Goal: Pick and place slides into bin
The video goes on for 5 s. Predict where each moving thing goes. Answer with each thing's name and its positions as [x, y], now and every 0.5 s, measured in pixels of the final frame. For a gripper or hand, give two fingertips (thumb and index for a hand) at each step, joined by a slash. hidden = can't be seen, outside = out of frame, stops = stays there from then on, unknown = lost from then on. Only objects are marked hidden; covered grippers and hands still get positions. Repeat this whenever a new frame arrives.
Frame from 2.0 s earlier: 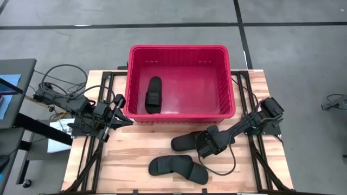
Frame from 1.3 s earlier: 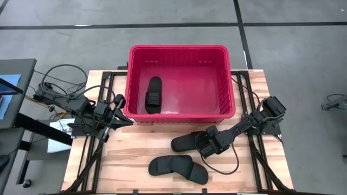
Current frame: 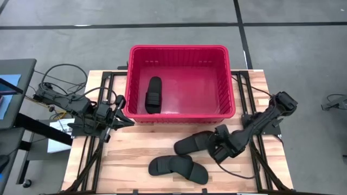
black slide sandal: [196, 142] [198, 141] [198, 141] [193, 131] [189, 111] [189, 86] [190, 77] [189, 78] [187, 84] [187, 86] [187, 87]
robot's left gripper: [135, 124]/[134, 125] [135, 124]/[135, 125] [136, 122]/[136, 123] [136, 121]/[136, 122] [136, 121]/[136, 122] [137, 102]/[137, 103] [136, 79]/[136, 80] [151, 78]/[153, 80] [155, 87]/[158, 93] [156, 86]/[159, 92] [162, 89]/[164, 95]
robot's right gripper: [219, 139]/[219, 139] [221, 135]/[221, 135] [221, 133]/[221, 133] [217, 125]/[217, 125] [215, 106]/[215, 106] [217, 88]/[217, 88] [219, 80]/[219, 80] [218, 84]/[218, 84] [218, 86]/[218, 86] stops

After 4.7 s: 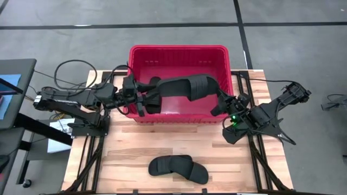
black slide sandal: [187, 87] [187, 88] [186, 88] [183, 85] [172, 76] [170, 68] [170, 71] [166, 82] [166, 87] [166, 90] [167, 93]
robot's left gripper: [157, 86]/[159, 92] [165, 88]/[167, 94] [165, 89]/[166, 91] [159, 81]/[160, 83] [151, 72]/[152, 74] [154, 60]/[155, 62] [158, 60]/[159, 62] [156, 70]/[156, 71] [157, 82]/[157, 84] [160, 84]/[160, 86] [162, 82]/[162, 83]
robot's right gripper: [218, 88]/[218, 88] [218, 88]/[218, 88] [216, 90]/[216, 90] [215, 90]/[217, 88] [218, 87]/[220, 85] [226, 73]/[228, 71] [225, 70]/[226, 68] [228, 65]/[229, 63] [228, 65]/[229, 63] [227, 66]/[228, 64] [225, 67]/[227, 65]

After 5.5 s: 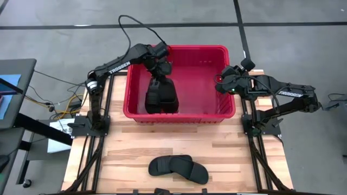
human hand: outside outside [137, 194]/[142, 186] [137, 194]/[142, 186] [137, 194]/[142, 182] [138, 193]/[142, 180] [138, 193]/[142, 179] [138, 193]/[144, 178] [139, 193]/[146, 175] [140, 193]/[148, 172] [139, 193]/[148, 178]
robot's left gripper: [165, 83]/[165, 85] [164, 80]/[163, 81] [164, 82]/[164, 83] [163, 81]/[163, 83] [163, 79]/[163, 82] [165, 78]/[164, 81] [164, 76]/[163, 81] [167, 75]/[166, 81] stops

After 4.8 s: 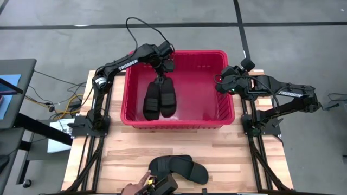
human hand: [140, 193]/[150, 171] [139, 193]/[146, 186] outside outside outside outside outside outside outside outside outside
robot's left gripper: [167, 73]/[166, 80] [168, 74]/[167, 80] [168, 58]/[166, 63] [150, 50]/[148, 58] [133, 57]/[134, 66] [139, 87]/[137, 96] [145, 113]/[143, 122] [147, 123]/[144, 132] [147, 124]/[144, 133] [146, 131]/[141, 140] [146, 132]/[141, 140]
robot's right gripper: [225, 67]/[227, 66] [225, 67]/[227, 66] [225, 67]/[227, 66] [224, 69]/[226, 67] [222, 74]/[224, 72] [219, 93]/[220, 91] [223, 120]/[223, 117] [222, 142]/[222, 140] [213, 153]/[213, 151] [208, 168]/[209, 166] [208, 179]/[209, 177]

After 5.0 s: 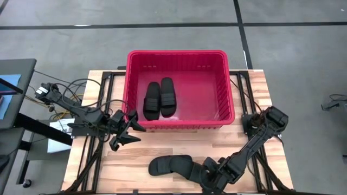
black slide sandal: [189, 170] [189, 170] [189, 170] [189, 169] [190, 169] [189, 170] [187, 171] [186, 169] [185, 160] [183, 145] [181, 116]
robot's right gripper: [208, 179]/[209, 177] [207, 175]/[208, 173] [206, 173]/[210, 168] [205, 174]/[209, 168] [205, 173]/[206, 172] [205, 170]/[205, 170] [209, 173]/[209, 173] [208, 169]/[208, 169] [210, 160]/[210, 160] [207, 145]/[207, 145] [206, 119]/[206, 119]

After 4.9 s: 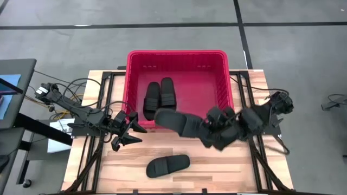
black slide sandal: [181, 123] [183, 90] [191, 69] [204, 76] [203, 81] [202, 87] [200, 92] [202, 91] [204, 91] [205, 93] [204, 99]
robot's right gripper: [206, 124]/[206, 124] [207, 96]/[207, 96] [211, 81]/[211, 81] [221, 86]/[221, 86] [220, 96]/[220, 96] [214, 99]/[214, 99] [213, 100]/[213, 100] [215, 99]/[215, 99] stops

